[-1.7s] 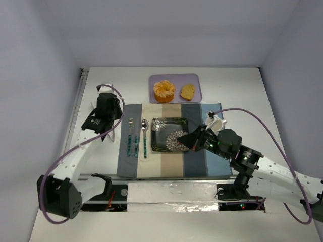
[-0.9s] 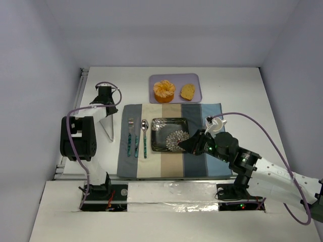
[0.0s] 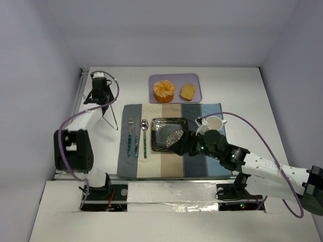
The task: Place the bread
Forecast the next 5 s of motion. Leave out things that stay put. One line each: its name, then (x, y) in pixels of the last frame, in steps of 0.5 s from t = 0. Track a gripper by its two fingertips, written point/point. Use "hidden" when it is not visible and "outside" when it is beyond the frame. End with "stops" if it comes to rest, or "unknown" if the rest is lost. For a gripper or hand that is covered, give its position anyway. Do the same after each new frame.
metal tongs: (104, 107) (133, 102) (145, 109) (148, 114) (149, 115) (150, 115) (149, 116) (153, 111) (162, 105) (175, 103) (184, 98)
robot's left gripper: (109, 98)/(111, 97) (138, 93)/(139, 93) (149, 104)/(148, 105) (152, 109)/(152, 109) (152, 109)/(152, 110) (153, 108)/(153, 109) (154, 107)/(156, 111) (153, 107)/(157, 113) (148, 112)/(155, 118) (136, 118)/(146, 121) (133, 124)/(143, 127)
robot's right gripper: (169, 147)/(179, 146) (164, 142)/(164, 142) (151, 132)/(157, 129) (144, 138)/(149, 133) (141, 136)/(144, 132) (142, 134)/(145, 132) (145, 134)/(148, 132) (149, 131)/(152, 130) (157, 121)/(162, 122) (174, 116)/(180, 117) (181, 109)/(187, 111)

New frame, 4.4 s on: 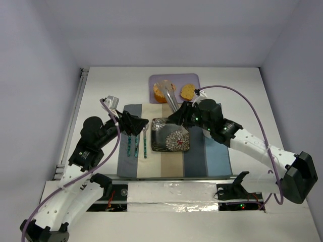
metal tongs: (173, 104) (183, 99) (183, 96) (180, 98) (180, 95) (181, 112) (182, 134) (183, 134) (184, 118) (196, 99) (197, 101)
round orange bun: (164, 91) (164, 91) (164, 91) (162, 91) (160, 85) (157, 101) (156, 124) (159, 126) stops
robot's left gripper: (138, 116)/(148, 120) (133, 123)/(144, 126) (132, 123)/(142, 127) stops
robot's right gripper: (169, 117)/(175, 117) (180, 112)/(186, 113) (178, 105)/(184, 106) (176, 109)/(181, 110) (177, 108)/(179, 109) (180, 124)/(183, 124) (181, 148)/(183, 148) (180, 147)/(185, 147) (181, 128)/(186, 128) (193, 108)/(198, 110) (194, 112)/(199, 113)

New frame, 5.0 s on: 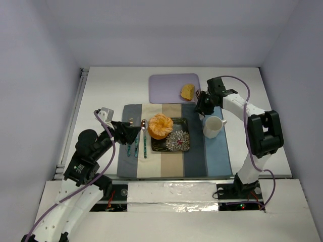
metal tongs: (197, 101) (199, 100) (197, 126) (199, 144) (198, 148) (199, 122) (218, 93) (232, 93) (239, 99) stops
yellow bread slice: (188, 92) (187, 85) (181, 109) (182, 128) (179, 135) stops
robot's right gripper: (194, 112)/(199, 113) (194, 109)/(196, 110) (191, 142)/(192, 142) (196, 158)/(197, 158) (194, 160)/(198, 161) (195, 145)/(198, 145) (213, 100)/(215, 101) (234, 99)/(236, 101) (235, 110)/(241, 112) (232, 101)/(244, 106) (221, 90)/(221, 90)

